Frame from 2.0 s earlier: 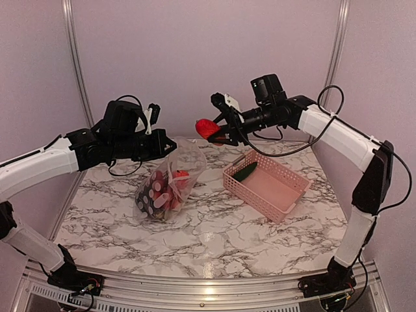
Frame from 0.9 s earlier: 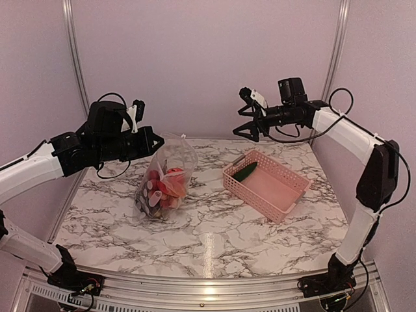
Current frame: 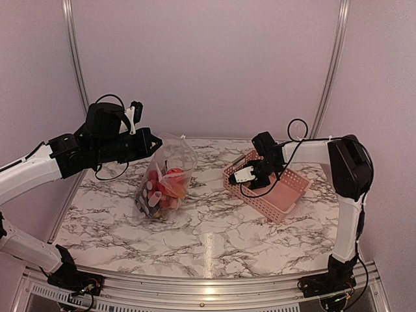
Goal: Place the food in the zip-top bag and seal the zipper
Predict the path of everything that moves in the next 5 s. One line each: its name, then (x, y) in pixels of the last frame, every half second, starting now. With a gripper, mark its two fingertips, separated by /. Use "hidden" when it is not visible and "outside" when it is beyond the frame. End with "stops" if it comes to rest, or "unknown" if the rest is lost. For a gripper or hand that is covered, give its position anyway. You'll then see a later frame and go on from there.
clear zip-top bag: (165, 179) (165, 179) (166, 179) (166, 179) (166, 179) (167, 179) (168, 179) (164, 180) (161, 180) (162, 179) (197, 191)
red-orange mango: (172, 187) (172, 188) (173, 190) (174, 190) (174, 190) (174, 190) (175, 190) (172, 189) (169, 189) (168, 191) (200, 205)
green cucumber: hidden hidden hidden hidden hidden (246, 135) (214, 116) (181, 144) (172, 150) (170, 175) (202, 190)
red bell pepper: (175, 177) (175, 178) (176, 179) (176, 179) (176, 179) (177, 180) (177, 180) (174, 179) (172, 180) (171, 182) (213, 195)
dark purple eggplant: (146, 202) (146, 202) (146, 202) (146, 202) (146, 202) (146, 202) (146, 202) (145, 202) (144, 202) (144, 203) (183, 222)
robot's left gripper: (160, 143)/(161, 143) (160, 144)/(161, 144) (162, 145)/(162, 145) (162, 145)/(162, 145) (162, 145)/(162, 145) (164, 146)/(164, 146) (164, 146)/(165, 146) (160, 142)/(160, 142) (153, 141)/(153, 141) (155, 143)/(155, 143) (186, 142)/(186, 142)
robot's right gripper: (249, 188)/(245, 176) (246, 182)/(243, 169) (245, 179)/(241, 167) (246, 181)/(242, 171) (248, 176)/(247, 171) (254, 152)/(253, 147) (223, 97)/(222, 95) (188, 136)/(185, 136) (173, 144)/(174, 141) (201, 125)/(203, 115) (223, 169)/(220, 157)

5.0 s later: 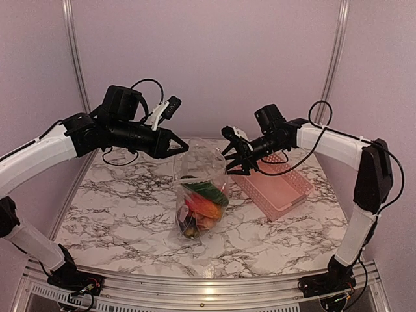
clear zip-top bag: (200, 192) (200, 196) (202, 199) (203, 204) (203, 206) (203, 207) (196, 202) (195, 202) (195, 203) (195, 203) (195, 190)
red-orange mango: (203, 206) (202, 211) (203, 217) (204, 219) (205, 220) (205, 220) (193, 216) (188, 220) (189, 222) (188, 222) (181, 206)
green cucumber: (205, 191) (205, 198) (207, 203) (208, 207) (209, 208) (209, 208) (194, 204) (191, 211) (194, 216) (191, 215) (183, 199)
red bell pepper: (216, 196) (219, 200) (221, 203) (223, 205) (222, 206) (222, 206) (211, 202) (211, 201) (214, 203) (215, 204) (210, 195)
dark purple eggplant: (186, 223) (185, 225) (186, 228) (187, 229) (188, 230) (188, 230) (183, 229) (181, 230) (182, 232) (182, 232) (174, 222)
robot's left gripper: (187, 148)/(187, 148) (188, 156)/(189, 156) (181, 151)/(191, 155) (210, 149)/(227, 160) (220, 176)/(233, 188) (222, 186)/(230, 193) (216, 186)/(217, 186) (211, 182)/(211, 182) (211, 185)/(211, 185) (203, 181)/(203, 181) (185, 153)/(197, 166)
robot's right gripper: (222, 172)/(219, 159) (218, 168)/(214, 156) (221, 169)/(217, 159) (222, 171)/(218, 161) (224, 167)/(220, 158) (225, 166)/(222, 156) (246, 160)/(239, 144) (235, 168)/(223, 151) (220, 160)/(215, 154) (220, 160)/(219, 159) (223, 147)/(223, 147)

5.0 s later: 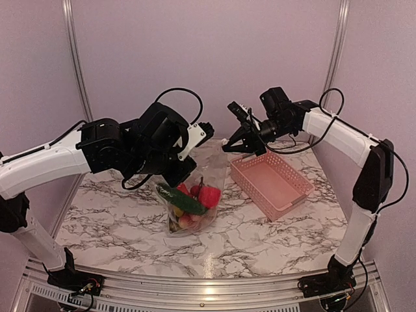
clear zip-top bag: (194, 190) (208, 176) (212, 175) (212, 175) (212, 175) (212, 175) (212, 175) (214, 167) (213, 166) (213, 166) (207, 164)
red-orange mango: (180, 207) (203, 187) (209, 185) (209, 185) (209, 185) (208, 185) (207, 184) (207, 178) (205, 177) (205, 177) (196, 175)
green cucumber: (181, 200) (208, 194) (214, 193) (214, 194) (214, 194) (213, 194) (213, 192) (208, 182) (206, 181) (206, 180) (199, 174)
red bell pepper: (209, 196) (228, 176) (232, 173) (233, 174) (233, 174) (233, 174) (234, 173) (235, 170) (233, 171) (232, 171) (224, 169)
robot's left gripper: (186, 157)/(195, 167) (196, 114)/(216, 126) (220, 116)/(233, 124) (222, 119)/(229, 124) (222, 123)/(229, 128) (224, 129)/(227, 131) (224, 131)/(226, 132) (206, 143)/(207, 145) (182, 159)/(184, 160) (169, 165)/(171, 166) (170, 139)/(172, 140)
robot's right gripper: (224, 150)/(224, 150) (222, 133)/(222, 133) (225, 136)/(226, 136) (226, 136)/(226, 136) (226, 136)/(226, 136) (226, 136)/(226, 136) (233, 133)/(233, 133) (243, 127)/(243, 127) (244, 128)/(244, 128) (243, 128)/(243, 128) (225, 117)/(225, 117)

